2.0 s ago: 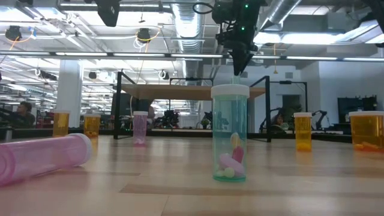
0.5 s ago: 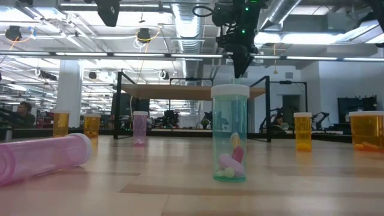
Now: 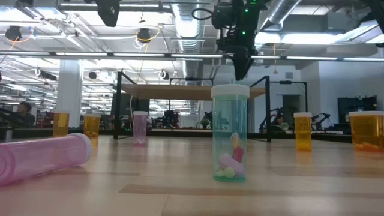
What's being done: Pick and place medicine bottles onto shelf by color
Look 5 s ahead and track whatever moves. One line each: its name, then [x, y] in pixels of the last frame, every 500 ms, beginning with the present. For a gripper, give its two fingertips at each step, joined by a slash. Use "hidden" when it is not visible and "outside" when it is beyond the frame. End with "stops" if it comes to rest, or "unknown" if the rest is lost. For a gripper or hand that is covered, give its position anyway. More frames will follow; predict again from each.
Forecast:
small pink pill bottle: [140, 128] [140, 128] [140, 128] [140, 128] [140, 128] [140, 128] [140, 128] [140, 128] [140, 128] [162, 91] [184, 68]
robot's left gripper: outside outside outside outside [159, 74]/[158, 67] [144, 106]/[142, 103] [141, 112]/[140, 112] [138, 122]/[138, 121] [142, 119]/[141, 117] [158, 97]/[159, 94] [186, 41]/[188, 37]
robot's right gripper: [238, 81]/[242, 80] [242, 71]/[247, 70] [259, 24]/[262, 29] [286, 6]/[279, 26] outside outside outside/[253, 0] outside/[251, 3] stops

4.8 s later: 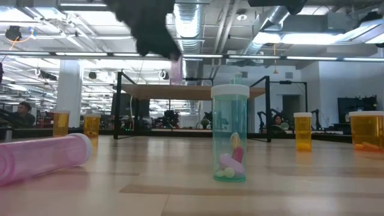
small pink pill bottle: [176, 70] [195, 65] [210, 63] [209, 69] [210, 71] [214, 76] [214, 82] [215, 83] [216, 84] [215, 86] [212, 86]
robot's left gripper: [178, 59]/[180, 55] [194, 42]/[197, 38] [210, 61]/[212, 58] [208, 62]/[210, 60] [209, 65]/[211, 63] [214, 70]/[215, 67] [214, 77]/[216, 75] [213, 79]/[215, 77] [216, 82]/[218, 80] [213, 84]/[215, 82] [212, 85]/[214, 83]
robot's right gripper: outside/[251, 4] outside/[252, 5] outside/[266, 5] outside/[258, 14] [255, 0]/[252, 19] [257, 0]/[253, 19] outside/[259, 12] outside/[259, 13] stops

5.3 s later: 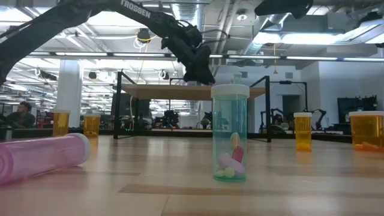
green bottle with colorful pills: [230, 133] [230, 133] [230, 133] [230, 133] [230, 133] [230, 133] [230, 133] [230, 133] [230, 133] [229, 94] [239, 31]
robot's left gripper: [210, 87]/[213, 85] [208, 86]/[212, 82] [204, 35]/[206, 29] outside outside outside outside outside stops
robot's right gripper: outside/[257, 14] outside/[257, 14] outside/[257, 13] outside outside outside/[232, 43] [222, 57]/[217, 87] [228, 79]/[224, 105] [233, 92]/[228, 113] [232, 89]/[229, 102] [240, 10]/[239, 22]

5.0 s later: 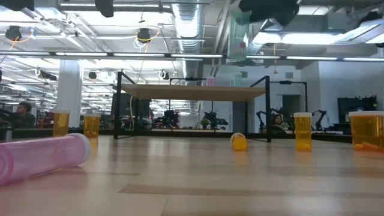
green bottle with colorful pills: [239, 31] [236, 41] [240, 71] [242, 77] [242, 73] [240, 81] stops
robot's right gripper: [240, 10]/[239, 22] [235, 29]/[239, 33] [236, 62]/[241, 65] [237, 67]/[242, 69] [240, 65]/[245, 68] [238, 75]/[243, 77] [238, 75]/[243, 77] [238, 66]/[246, 70] [282, 47]/[288, 54] outside outside

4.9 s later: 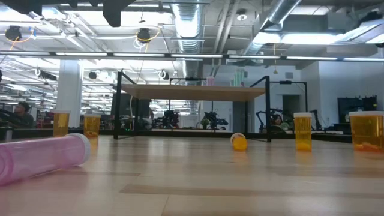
tall pink pill bottle: hidden hidden hidden hidden hidden [222, 22] [219, 42] [214, 69] [214, 76] [213, 78] [212, 83]
robot's right gripper: outside outside outside outside [358, 27]/[348, 39] [226, 8]/[228, 14] [213, 39]/[215, 41] [214, 64]/[216, 65] [213, 66]/[214, 67] [215, 69]/[216, 70] [214, 76]/[215, 77]

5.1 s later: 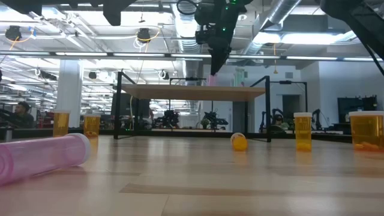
tall pink pill bottle: [39, 158] [39, 158] [39, 158] [39, 158] [39, 158] [39, 158] [39, 158] [39, 158] [37, 159] [33, 159] [29, 160]
robot's left gripper: outside outside outside outside outside outside [144, 27]/[143, 10] [136, 61]/[134, 47] [95, 106]/[88, 90] [63, 154]/[53, 136] [48, 148]/[29, 111]
robot's right gripper: [213, 76]/[214, 76] [213, 76]/[214, 76] [214, 76]/[216, 77] [218, 58]/[221, 60] outside/[222, 6] outside [261, 3]/[254, 21] outside outside stops

